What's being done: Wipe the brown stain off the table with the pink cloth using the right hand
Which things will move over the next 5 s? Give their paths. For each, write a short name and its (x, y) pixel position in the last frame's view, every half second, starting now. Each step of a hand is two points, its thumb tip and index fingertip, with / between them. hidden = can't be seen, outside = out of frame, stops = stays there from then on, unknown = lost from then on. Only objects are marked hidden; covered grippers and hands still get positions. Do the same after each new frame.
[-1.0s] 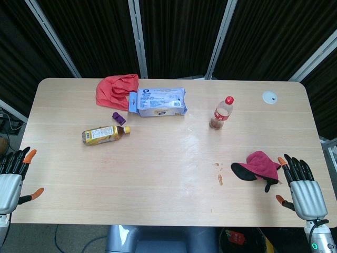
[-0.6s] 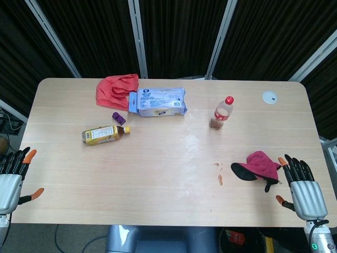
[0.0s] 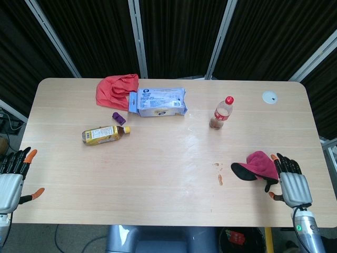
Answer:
pink cloth with black trim: (257, 168) (257, 168) (257, 168) (255, 168) (227, 170) (201, 175) (207, 171) (245, 160) (246, 162) (205, 174) (196, 183)
right robot hand: (270, 192)/(272, 155) (266, 180)/(269, 146) (265, 178)/(264, 148) (261, 173)/(263, 157) (230, 176)/(230, 161) (204, 181)/(201, 166) (212, 177)/(211, 163) (250, 166)/(253, 153) (249, 171)/(251, 157) (207, 187)/(204, 173) (202, 196)/(199, 181)

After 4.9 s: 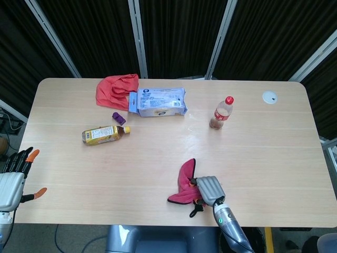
pink cloth with black trim: (190, 186) (213, 175) (236, 159) (242, 151) (233, 166) (207, 185) (205, 182) (222, 164) (219, 159) (217, 156) (217, 156)
right robot hand: (195, 200)/(191, 184) (222, 185)/(221, 171) (244, 170)/(247, 155) (248, 160)/(252, 146) (239, 178)/(240, 163) (208, 199)/(205, 184) (210, 195)/(208, 181) (232, 173)/(233, 158) (236, 168)/(238, 140) (249, 173)/(249, 136) (268, 189)/(267, 151)

